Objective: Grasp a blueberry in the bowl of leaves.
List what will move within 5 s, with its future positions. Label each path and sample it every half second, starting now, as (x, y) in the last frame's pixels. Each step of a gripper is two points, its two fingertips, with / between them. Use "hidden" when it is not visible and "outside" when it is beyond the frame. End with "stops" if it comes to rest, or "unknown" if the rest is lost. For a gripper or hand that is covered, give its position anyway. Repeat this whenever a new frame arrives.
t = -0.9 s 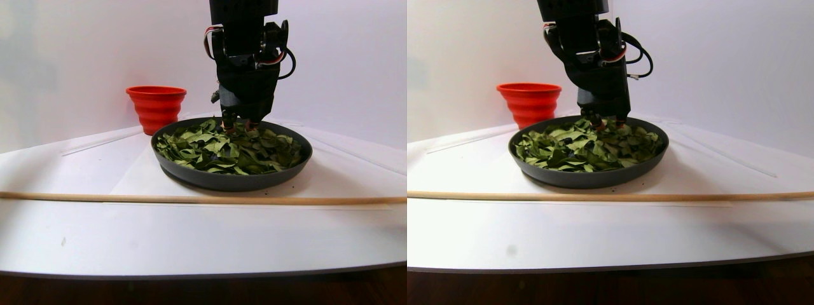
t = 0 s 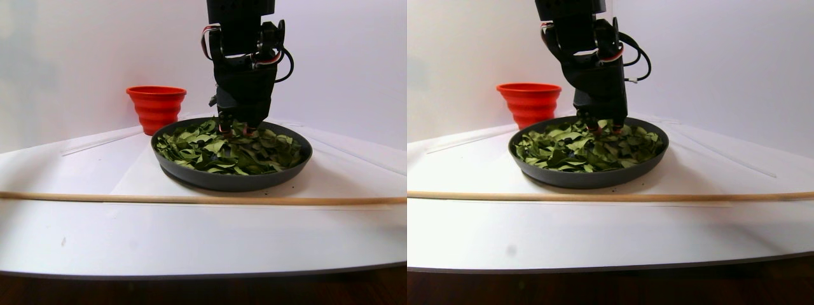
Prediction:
black robot gripper: (225, 132)/(251, 132) (222, 128)/(247, 128) (218, 124)/(242, 124) (215, 121)/(238, 121) (212, 122)/(235, 122) (211, 126)/(234, 125) (210, 130)/(233, 129) stops

